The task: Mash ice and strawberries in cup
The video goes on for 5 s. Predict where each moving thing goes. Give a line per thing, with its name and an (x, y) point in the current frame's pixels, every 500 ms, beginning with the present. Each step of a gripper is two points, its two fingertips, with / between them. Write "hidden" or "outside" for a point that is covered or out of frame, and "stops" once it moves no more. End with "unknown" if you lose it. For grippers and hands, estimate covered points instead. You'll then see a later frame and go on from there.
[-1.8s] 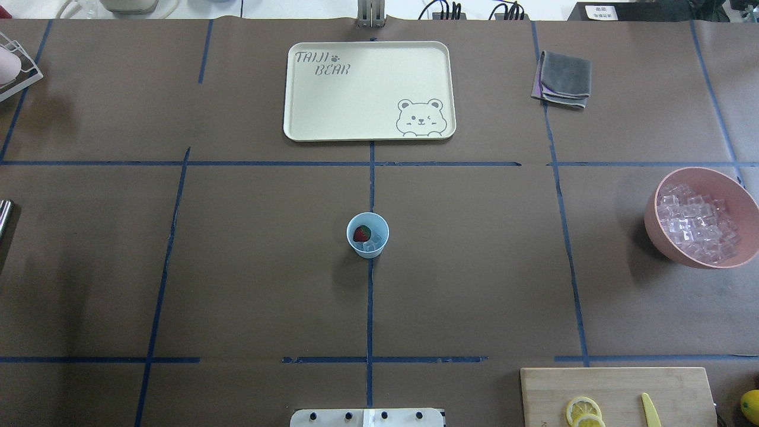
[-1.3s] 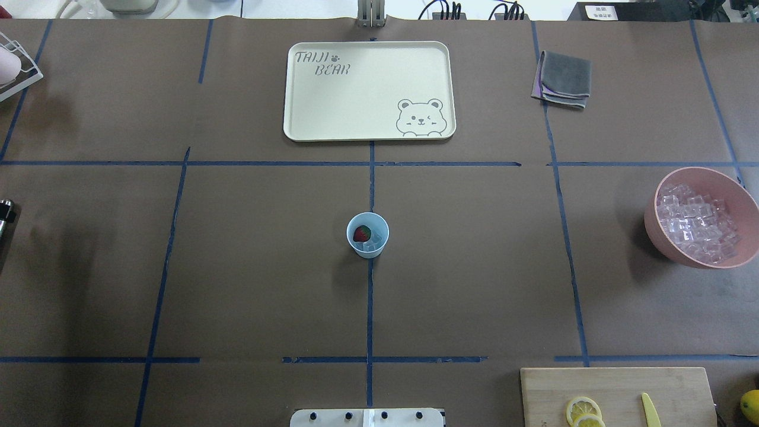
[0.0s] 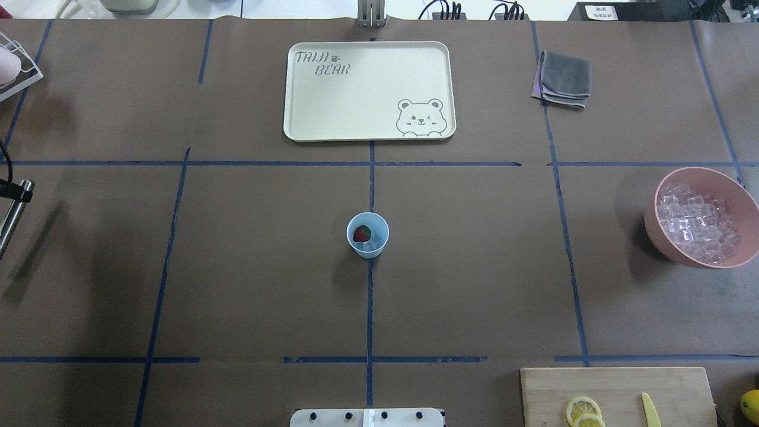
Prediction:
steel muddler with black tip: (12, 222) (87, 147) (185, 137) (297, 131) (356, 139) (379, 190) (372, 208) (374, 224) (374, 225) (380, 198) (373, 182)
robot's left gripper: (27, 190)/(39, 193) (109, 104)/(118, 113) (226, 100)/(232, 112) (343, 93)/(349, 110) (389, 132)/(395, 152) (384, 164)/(389, 183) (378, 187)/(384, 205) (381, 203)/(386, 220) (379, 204)/(385, 220) (381, 166)/(388, 182) (393, 141)/(402, 155)

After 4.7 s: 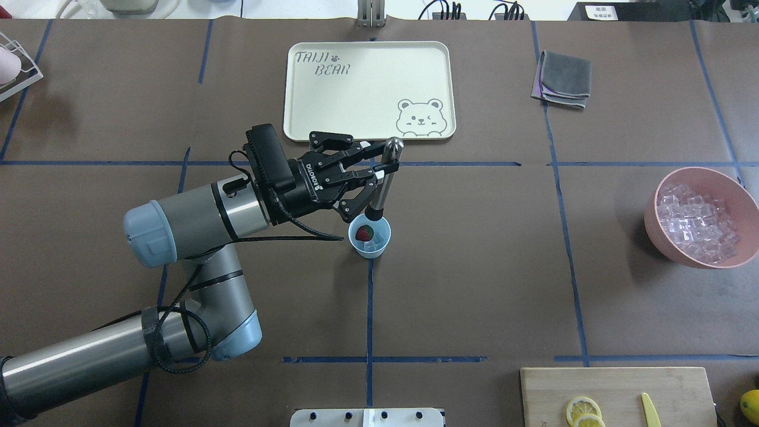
steel muddler with black tip: (384, 179) (363, 184) (316, 195) (252, 208) (183, 219) (61, 215) hidden hidden (2, 225) stops
robot's left gripper: (390, 146)/(398, 162) (378, 145)/(388, 159) (351, 154)/(362, 167) (298, 180)/(309, 192) (213, 178)/(225, 188) (76, 172)/(91, 179) outside/(6, 197) outside/(1, 213) outside/(6, 216) outside/(26, 216) outside

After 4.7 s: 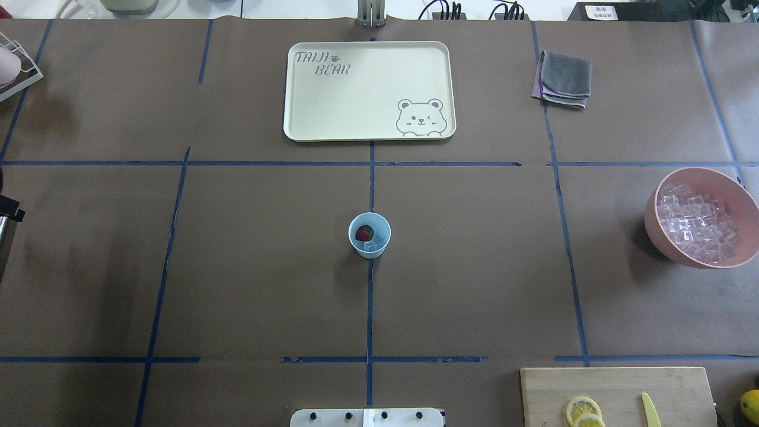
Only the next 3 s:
robot's left gripper: outside/(23, 216) outside outside outside outside outside outside

